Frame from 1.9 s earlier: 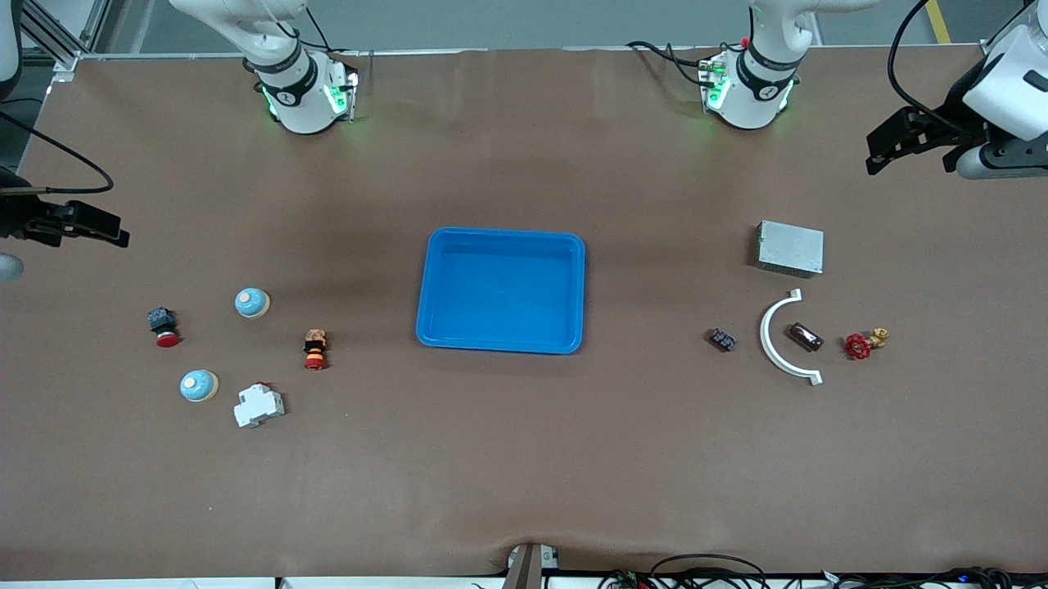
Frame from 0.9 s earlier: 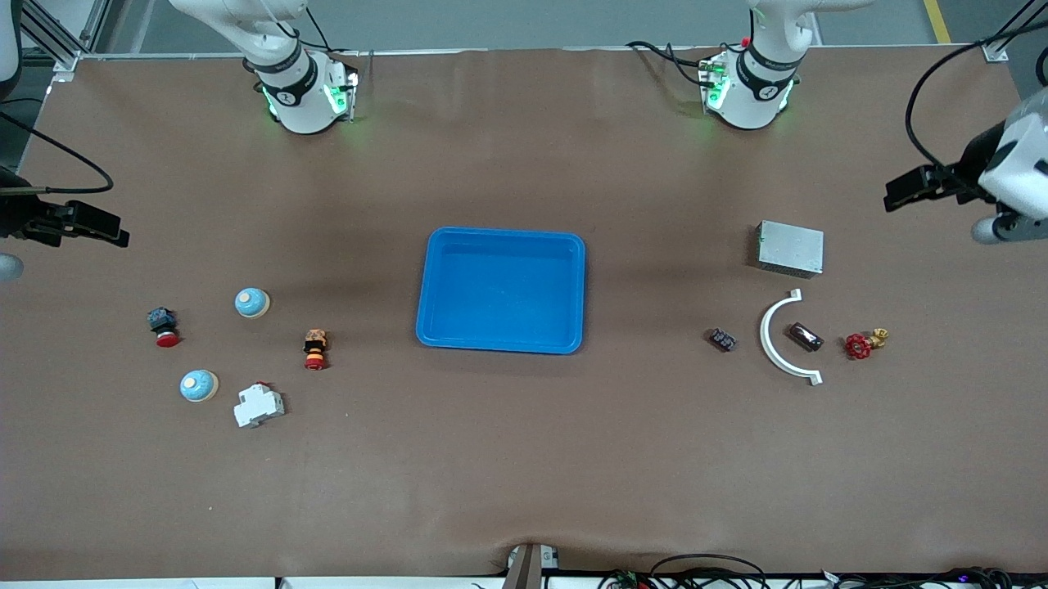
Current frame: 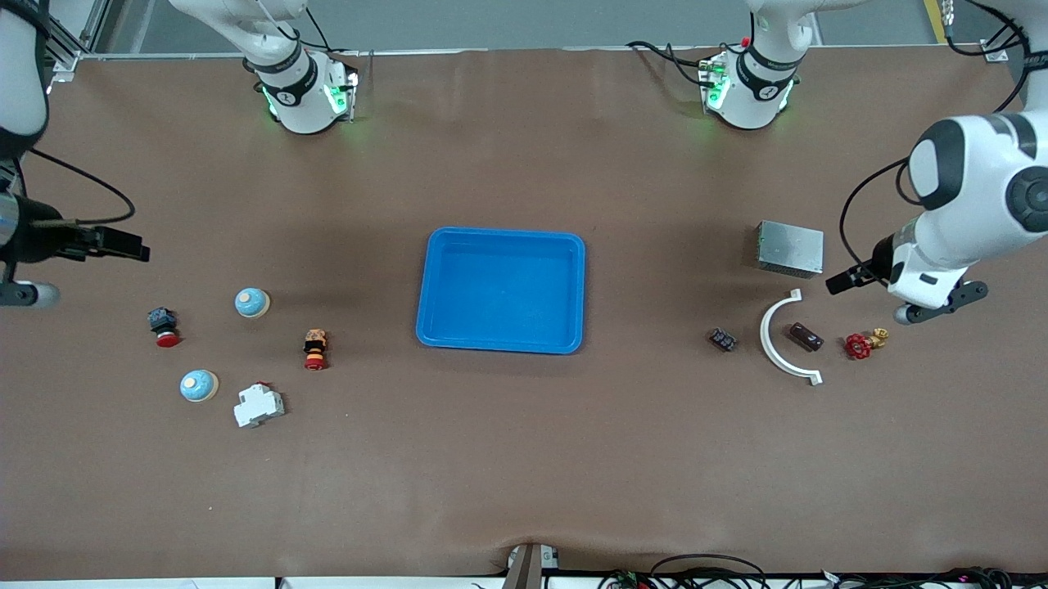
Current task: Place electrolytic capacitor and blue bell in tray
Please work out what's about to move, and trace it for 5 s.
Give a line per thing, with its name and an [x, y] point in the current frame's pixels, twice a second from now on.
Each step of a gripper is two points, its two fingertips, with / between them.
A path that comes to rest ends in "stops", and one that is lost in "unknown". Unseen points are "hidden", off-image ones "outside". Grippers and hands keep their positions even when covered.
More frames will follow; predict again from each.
light blue bell: [198, 386] [198, 386] [198, 386] [198, 386] [198, 386] [192, 387] [190, 377] [240, 341] [322, 314] [412, 300] [445, 290]
dark brown cylindrical capacitor: [806, 335] [806, 335] [806, 335] [806, 335] [808, 333] [768, 320] [685, 309] [610, 298] [570, 290] [549, 285] [545, 283]
robot's left gripper: [832, 290]/[874, 272] [812, 325]/[845, 304] [804, 339]/[831, 320] [800, 344]/[821, 328] [808, 344]/[818, 336] [772, 327]/[783, 318] [679, 316]/[688, 305] [602, 303]/[610, 291] [559, 290]/[567, 278] [544, 280]/[552, 270] [546, 294]/[560, 273]
robot's right gripper: [90, 257]/[148, 256] [111, 321]/[163, 318] [140, 375]/[188, 373] [163, 388]/[208, 385] [171, 384]/[215, 381] [177, 390]/[211, 387] [180, 383]/[211, 380] [204, 339]/[240, 340] [331, 304]/[364, 313] [415, 289]/[445, 297] [450, 262]/[478, 269]

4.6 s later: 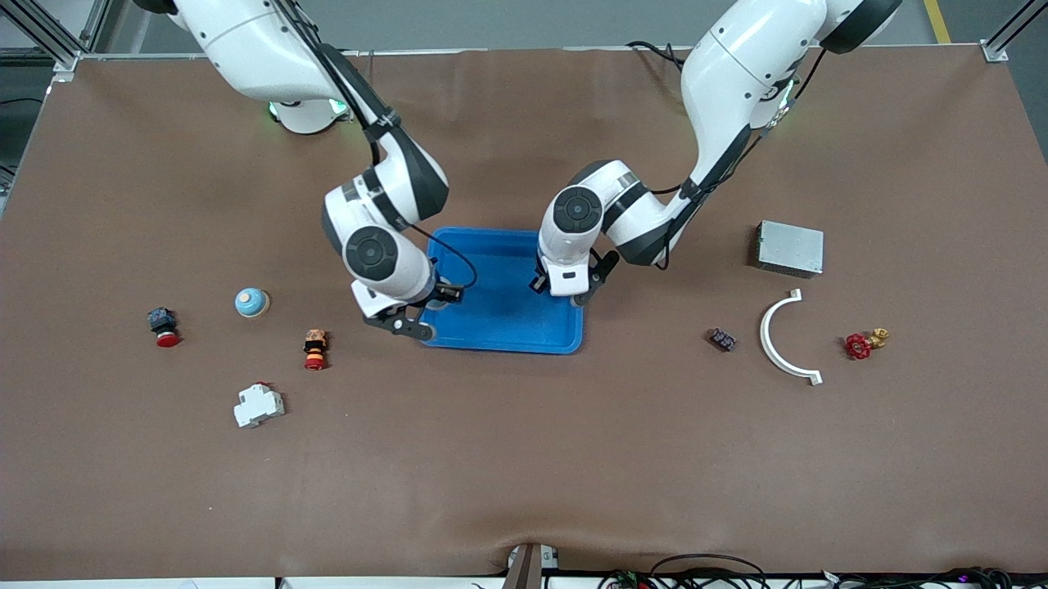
light blue bell: [437, 296] [448, 287] [458, 278] [468, 268] stops
small black capacitor: [720, 340] hidden hidden hidden hidden [720, 340] [716, 340] [709, 340] [695, 339] [646, 332] [594, 320]
robot's left gripper: [545, 282]/[553, 271] [549, 302]/[566, 275] [614, 329]/[635, 290] [689, 350]/[707, 307] [721, 353]/[737, 312] [729, 358]/[743, 325] [727, 352]/[735, 334] [727, 352]/[733, 338] [699, 349]/[704, 335] [652, 342]/[657, 328] [592, 327]/[597, 313]
robot's right gripper: [425, 287]/[454, 295] [453, 257]/[482, 264] [449, 255]/[477, 262] [443, 250]/[483, 260] [378, 244]/[428, 247] [205, 290]/[256, 274] [193, 316]/[239, 300] [213, 324]/[254, 309] [227, 317]/[265, 301] [236, 306]/[273, 291] [242, 304]/[267, 293]

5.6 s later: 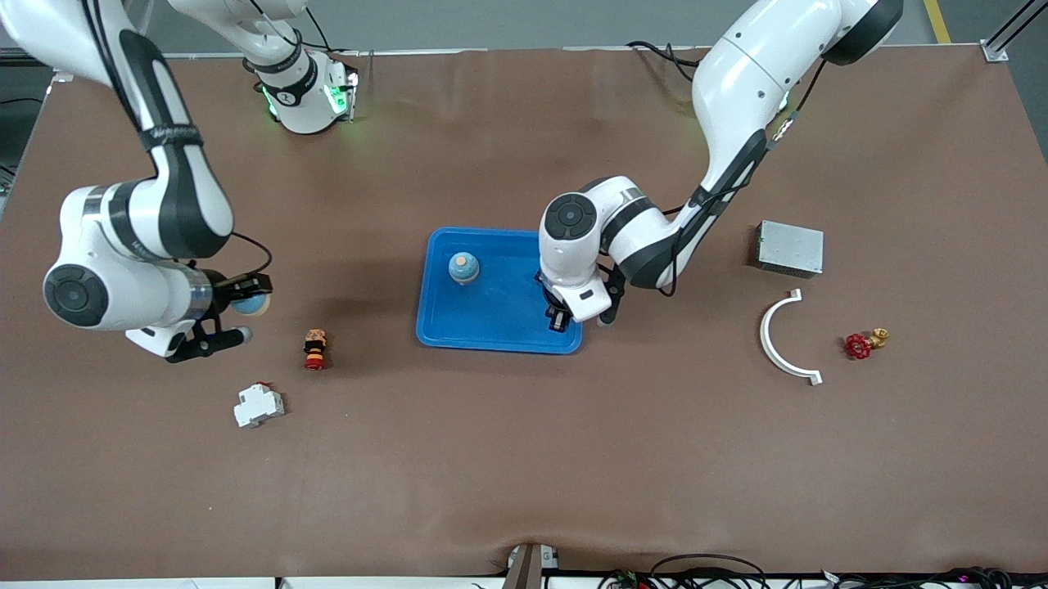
light blue bell: [251, 299] [378, 295] [434, 306] [452, 319] stops
robot's left gripper: [563, 324]/[568, 310] [557, 323]/[561, 309] [557, 347]/[571, 309] [615, 369]/[637, 328] [693, 371]/[731, 335] [756, 375]/[805, 347] [845, 343]/[900, 318] [877, 287]/[940, 265] [901, 217]/[972, 207] [888, 179]/[959, 173] [876, 176]/[947, 172]
robot's right gripper: [237, 296]/[268, 287] [364, 284]/[398, 284] [429, 297]/[461, 298] [443, 308]/[473, 309] [443, 308]/[472, 309] [438, 312]/[467, 312] [434, 303]/[476, 302] [382, 240]/[434, 238] [180, 173]/[242, 166] [107, 168]/[165, 168] [68, 195]/[128, 196]

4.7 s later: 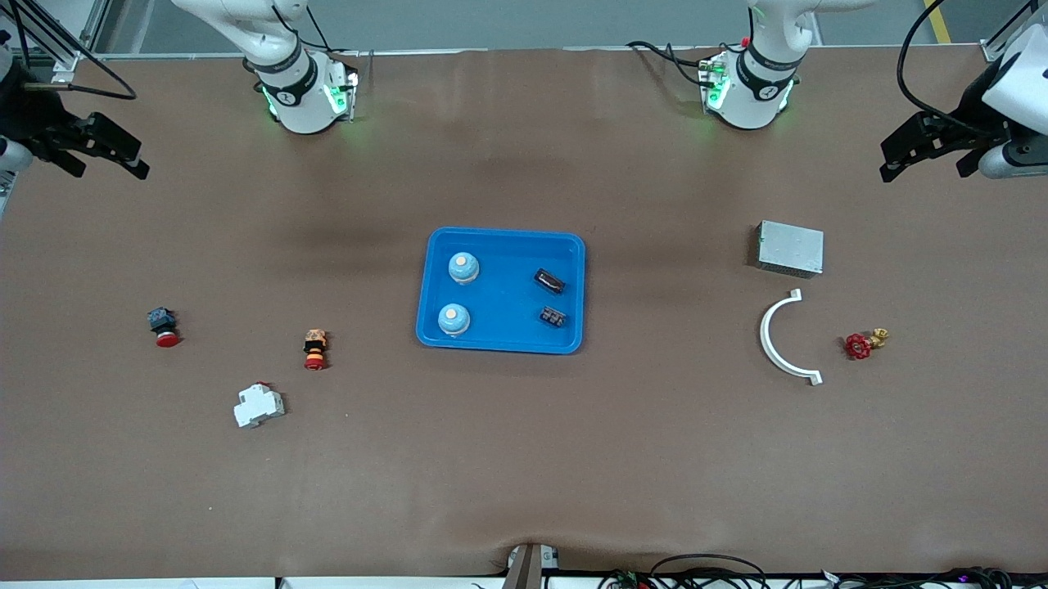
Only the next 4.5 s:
robot's right gripper: [86, 173]/[144, 174] [45, 213]/[107, 214] [32, 220]/[95, 222] [38, 217]/[98, 220] [31, 217]/[92, 219] [22, 216]/[88, 220] [35, 222]/[104, 224] [32, 224]/[102, 225] [39, 226]/[107, 227] [42, 216]/[110, 218]

